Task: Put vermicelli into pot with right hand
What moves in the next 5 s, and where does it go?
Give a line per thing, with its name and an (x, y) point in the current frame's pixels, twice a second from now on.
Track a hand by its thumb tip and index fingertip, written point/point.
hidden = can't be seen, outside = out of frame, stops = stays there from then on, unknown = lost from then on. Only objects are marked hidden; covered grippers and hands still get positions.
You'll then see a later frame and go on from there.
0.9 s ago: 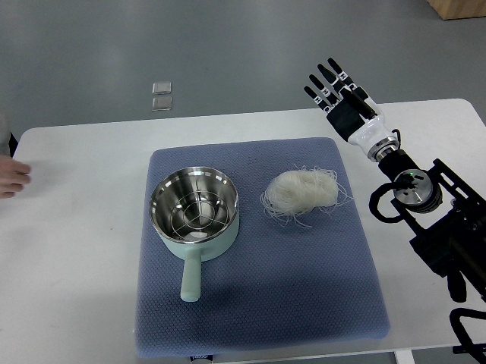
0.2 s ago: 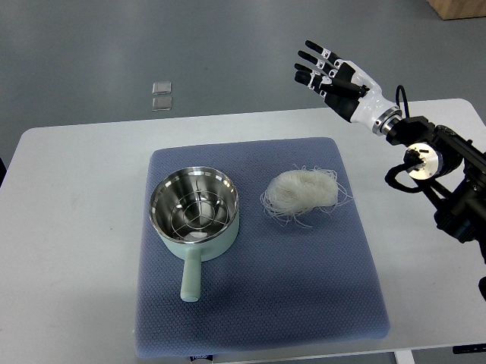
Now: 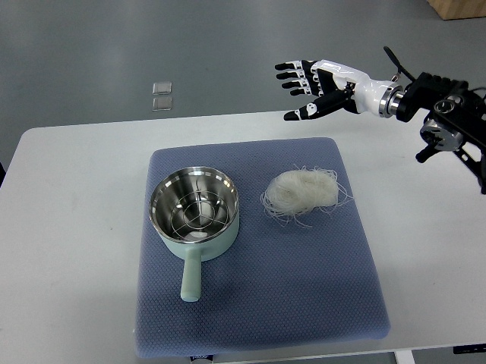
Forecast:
white vermicelli bundle: (302, 193) (302, 193) (302, 193) (302, 193) (302, 196) (311, 147) (251, 145) (175, 158) (183, 180) (187, 202) (190, 203)
right five-fingered robot hand: (286, 117)/(276, 67) (367, 133)/(322, 102) (336, 173)/(296, 140) (320, 199)/(284, 165) (309, 208)/(286, 176) (315, 156)/(298, 122) (255, 152)/(233, 119) (178, 164)/(149, 131) (188, 187)/(157, 157) (213, 191)/(175, 164) (289, 103)/(265, 64)

